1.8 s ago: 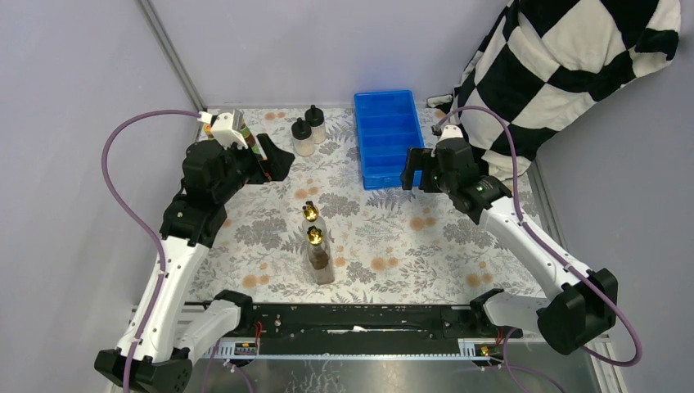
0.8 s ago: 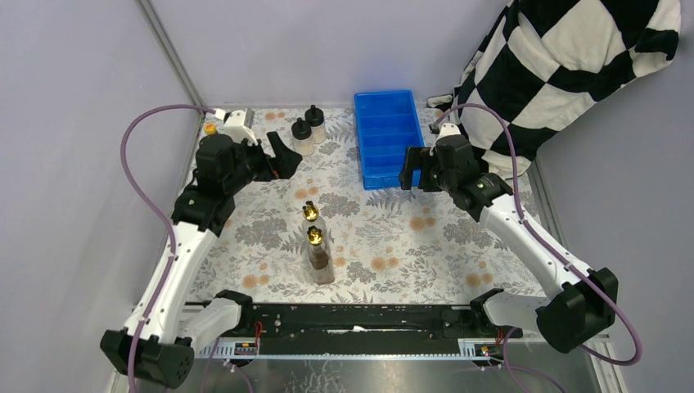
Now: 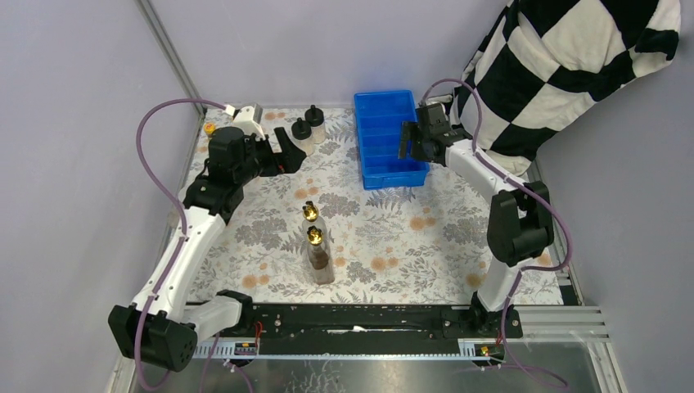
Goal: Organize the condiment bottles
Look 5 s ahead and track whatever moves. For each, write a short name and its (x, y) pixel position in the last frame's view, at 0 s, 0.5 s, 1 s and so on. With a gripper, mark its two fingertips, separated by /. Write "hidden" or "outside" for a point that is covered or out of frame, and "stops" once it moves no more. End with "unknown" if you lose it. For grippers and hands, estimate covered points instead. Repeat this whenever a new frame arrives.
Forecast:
blue divided tray: (389, 139) (389, 139) (389, 139) (389, 140) (392, 156) (403, 181) (406, 195) (407, 204) (403, 213) (399, 222) (396, 225)
robot's left gripper: (276, 155)/(304, 153) (277, 158)/(305, 155) (276, 158)/(304, 155) (275, 158)/(303, 156) (275, 159)/(303, 157) (276, 160)/(303, 158) (275, 163)/(302, 162) (274, 167)/(301, 166) stops
robot's right gripper: (400, 155)/(426, 158) (369, 160)/(394, 157) (362, 167)/(386, 163) (379, 170)/(395, 168) (390, 189)/(403, 187) (402, 211)/(417, 213) (395, 230)/(409, 233) (389, 239)/(405, 241) (385, 246)/(401, 248) (377, 258)/(395, 258) (375, 260)/(398, 259)

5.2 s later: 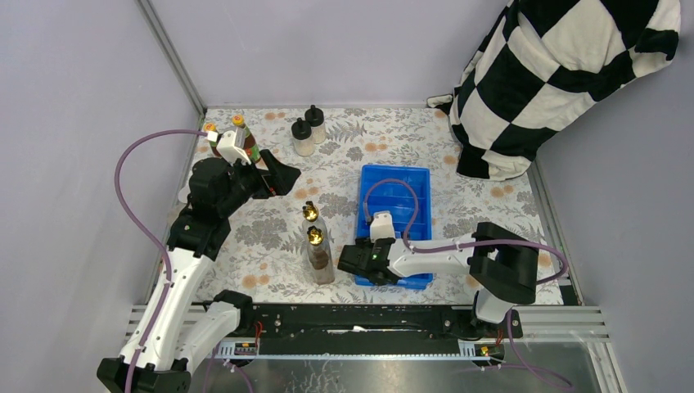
robot's right gripper: (375, 259)/(405, 256) (378, 244)/(411, 241) (424, 203)/(449, 207) (419, 217)/(439, 219) (421, 219)/(427, 219) (415, 212)/(421, 212) (408, 211)/(430, 210) (406, 193)/(437, 194) (375, 256)/(402, 242) (343, 271)/(372, 258) (318, 284)/(348, 270)

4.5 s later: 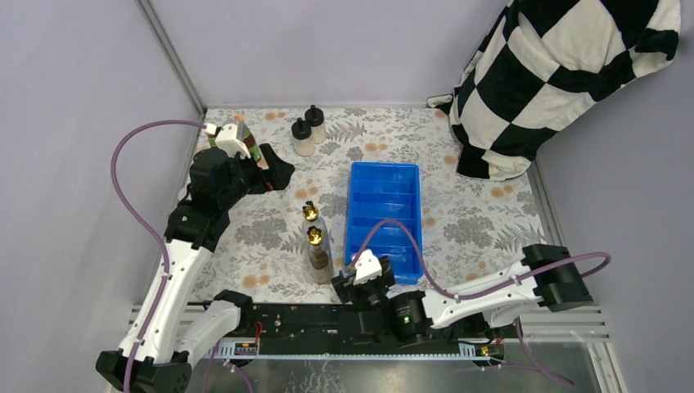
gold-spout glass bottle with dark sauce: (319, 257) (319, 257) (319, 257) (319, 257) (318, 257) (320, 256) (323, 254) (322, 255) (322, 253) (328, 239) (370, 210)
robot's left gripper: (265, 169)/(294, 166) (264, 171)/(293, 170) (262, 175)/(291, 174) (261, 177)/(291, 176) (262, 179)/(292, 178) stops
robot's right gripper: (340, 270)/(370, 258) (316, 285)/(346, 270) (302, 281)/(332, 265) (302, 257)/(332, 245) (303, 260)/(329, 249) (306, 254)/(332, 245) (310, 253)/(332, 246) (315, 256)/(337, 247) (311, 255)/(334, 245) (308, 241)/(333, 231) (348, 211)/(375, 207)

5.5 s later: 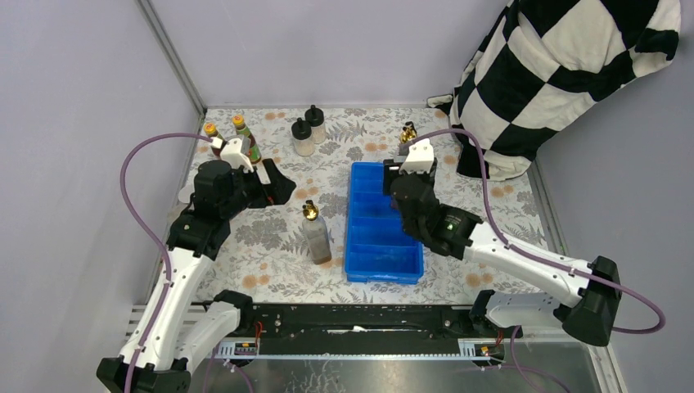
gold-spout glass bottle with dark sauce: (403, 168) (400, 159) (398, 154) (398, 157) (400, 158) (401, 160) stops
robot's left gripper: (267, 185)/(296, 183) (268, 184)/(296, 182) (268, 183)/(296, 181) (268, 184)/(297, 181) (268, 183)/(297, 180) (269, 183)/(297, 180) (269, 182)/(297, 179) (264, 182)/(293, 179) (249, 193)/(277, 190) (252, 227)/(277, 221) (243, 219)/(271, 212)
robot's right gripper: (391, 168)/(415, 167) (392, 155)/(414, 153) (388, 153)/(409, 152) (389, 159)/(410, 158) (392, 161)/(412, 160) (391, 160)/(412, 161) (387, 160)/(417, 161) (395, 155)/(427, 157) (409, 151)/(443, 153) (413, 156)/(446, 158) (411, 158)/(444, 160)

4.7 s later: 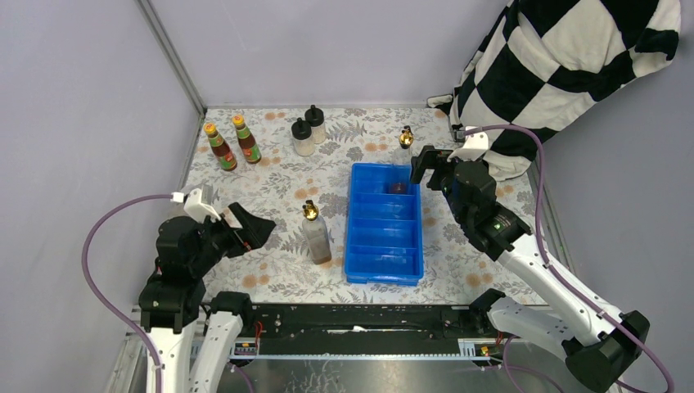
robot's left gripper: (249, 228)/(275, 221) (236, 194)/(266, 190) (262, 161)/(286, 169) (317, 166)/(347, 178) (292, 169)/(330, 170) (290, 191)/(329, 187) (300, 217)/(338, 213) (294, 234)/(329, 228) (299, 236)/(333, 229) (297, 234)/(327, 226) (305, 227)/(325, 223)
robot's right gripper: (413, 157)/(446, 159) (407, 160)/(440, 161) (408, 161)/(440, 162) (411, 152)/(445, 154) (409, 156)/(443, 156) (407, 159)/(441, 159) (405, 165)/(438, 163) (404, 167)/(438, 166) stops

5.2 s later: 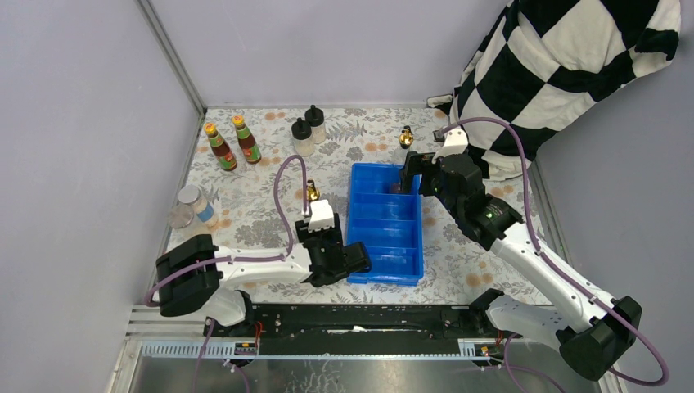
gold-spout glass bottle with amber liquid: (318, 221) (323, 209) (327, 197) (350, 162) (365, 155) (367, 153) (368, 150) (368, 146) (370, 144) (364, 144) (369, 149)
robot's left gripper: (306, 226)/(326, 221) (310, 216)/(332, 214) (313, 197)/(334, 196) (337, 162)/(358, 162) (352, 158)/(372, 159) (358, 157)/(378, 159) (360, 155)/(380, 154) (360, 152)/(379, 151) (359, 150)/(378, 150) (355, 152)/(374, 150) (359, 155)/(379, 155)
robot's right gripper: (400, 170)/(433, 168) (402, 169)/(435, 167) (410, 168)/(444, 167) (422, 163)/(457, 164) (428, 162)/(464, 165) (428, 164)/(464, 166) (427, 164)/(463, 166) (425, 167)/(460, 169) (424, 167)/(460, 169) (421, 171)/(456, 172) (419, 172)/(453, 173)

